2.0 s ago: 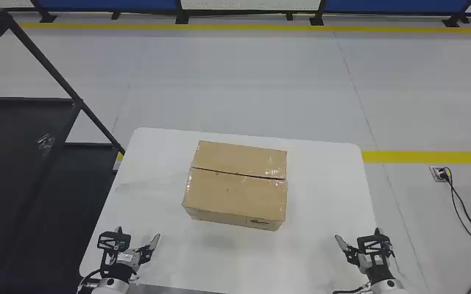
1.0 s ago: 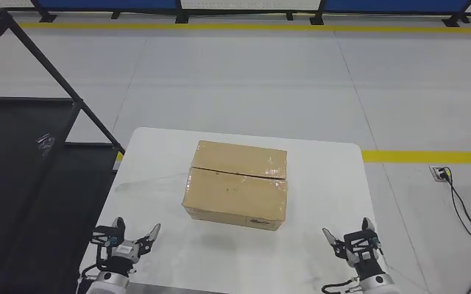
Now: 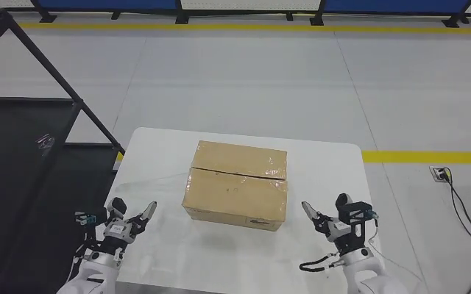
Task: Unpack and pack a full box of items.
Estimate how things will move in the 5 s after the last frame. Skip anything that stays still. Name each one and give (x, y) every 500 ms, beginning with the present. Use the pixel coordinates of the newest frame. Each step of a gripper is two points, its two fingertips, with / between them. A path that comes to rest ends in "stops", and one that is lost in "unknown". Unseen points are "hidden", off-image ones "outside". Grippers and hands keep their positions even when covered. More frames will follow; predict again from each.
robot's left gripper: (115, 200)/(156, 203) (112, 204)/(146, 204) (114, 206)/(149, 207) (116, 201)/(147, 198) (116, 201)/(147, 198) (116, 201)/(147, 198) (127, 197)/(158, 197) (154, 196)/(188, 206) (159, 203)/(191, 221) (161, 206)/(192, 227) (160, 206)/(192, 225)
robot's right gripper: (300, 205)/(342, 195) (283, 197)/(302, 184) (283, 193)/(295, 182) (290, 177)/(288, 178) (292, 174)/(290, 177) (298, 186)/(283, 187) (288, 229)/(272, 215) (275, 249)/(270, 232) (287, 233)/(272, 211) (296, 211)/(276, 196) (286, 188)/(278, 197)

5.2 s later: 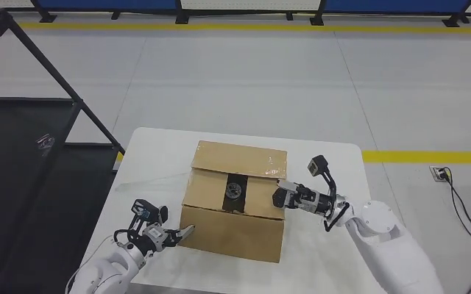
shiny metal rod: hidden hidden (253, 186) (253, 186) (253, 186) (251, 189) (248, 192) (247, 193) (252, 193) stops
robot's left gripper: (162, 208)/(194, 227) (165, 207)/(197, 226) (165, 207)/(197, 226) (165, 207)/(197, 226) (165, 207)/(197, 226) (165, 207)/(197, 226) (164, 207)/(196, 225) (136, 197)/(168, 200) (150, 194)/(185, 196) (152, 199)/(187, 207) (139, 197)/(172, 201)
robot's right gripper: (280, 181)/(274, 196) (277, 162)/(273, 183) (281, 131)/(275, 150) (279, 130)/(273, 149) (274, 103)/(273, 129) (257, 116)/(267, 141) (250, 126)/(260, 149) (261, 107)/(259, 131) (258, 115)/(252, 137) (249, 128)/(246, 150) (223, 156)/(237, 174)

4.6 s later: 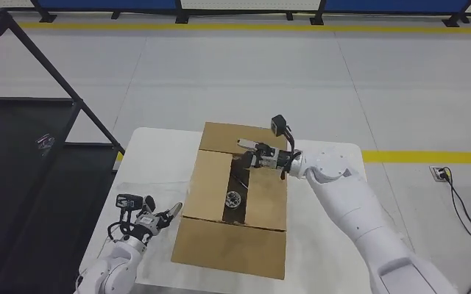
robot's left gripper: (147, 199)/(182, 204) (140, 197)/(173, 203) (156, 201)/(189, 218) (167, 196)/(202, 215) (140, 194)/(173, 198) (128, 204)/(162, 203) (121, 200)/(158, 198) (95, 183)/(138, 187) (184, 177)/(217, 199) (192, 174)/(227, 193) (228, 195)/(254, 198)
robot's right gripper: (240, 140)/(243, 159) (221, 157)/(236, 176) (218, 148)/(223, 171) (198, 141)/(202, 163) (205, 138)/(203, 154) (241, 126)/(229, 142) (250, 126)/(238, 143) (257, 131)/(241, 146) (301, 154)/(277, 156) (309, 160)/(284, 160) (311, 182)/(298, 167)

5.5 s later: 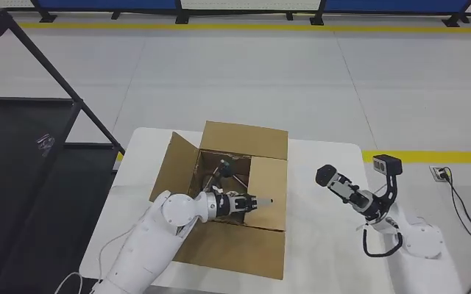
robot's left gripper: (250, 201)/(272, 200) (265, 187)/(285, 192) (292, 187)/(319, 194) (300, 193)/(329, 198) (291, 174)/(316, 177) (206, 160)/(217, 163) (159, 176)/(160, 180) (136, 175)/(124, 172) (114, 180)/(89, 175) stops
robot's right gripper: (334, 186)/(319, 170) (346, 186)/(326, 168) (388, 187)/(360, 167) (427, 189)/(390, 168) (412, 195)/(382, 164) (307, 201)/(313, 160) (270, 205)/(284, 163) (226, 219)/(247, 176) (215, 212)/(238, 178) (218, 211)/(243, 183) (222, 207)/(238, 189)

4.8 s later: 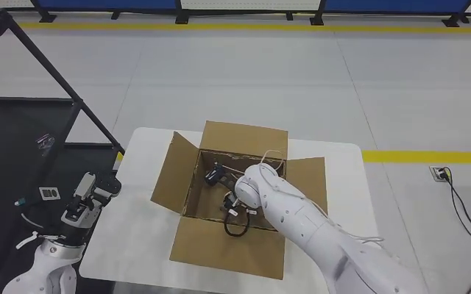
round silver metal part: (233, 200) (223, 191) (236, 179) (273, 184) (315, 192) (339, 197) (351, 202) (346, 205) stops
robot's right gripper: (219, 211)/(242, 185) (217, 197)/(227, 186) (216, 183)/(227, 169) (306, 183)/(325, 178) (305, 190)/(322, 186) (341, 190)/(359, 192) (344, 200)/(361, 202) (337, 202)/(355, 204) (342, 188)/(385, 194) (281, 184)/(326, 155) (233, 201)/(254, 174)

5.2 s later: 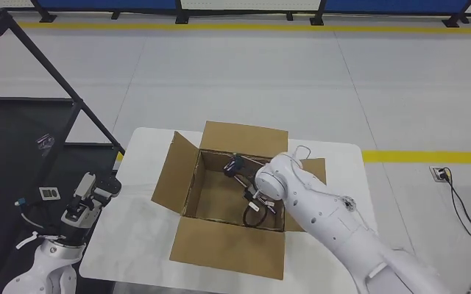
shiny metal rod: (253, 193) (253, 193) (250, 193) (245, 192) (241, 191) (231, 184) (232, 182) (285, 196) (319, 217) (325, 228) (327, 230)
robot's right gripper: (242, 200)/(258, 181) (247, 198)/(258, 187) (246, 199)/(256, 189) (247, 202)/(256, 194) (241, 194)/(242, 193) (225, 188)/(226, 186) (228, 186)/(229, 184) (288, 189)/(290, 188) (314, 221)/(315, 221) (325, 231)/(327, 231) (324, 232)/(327, 232)

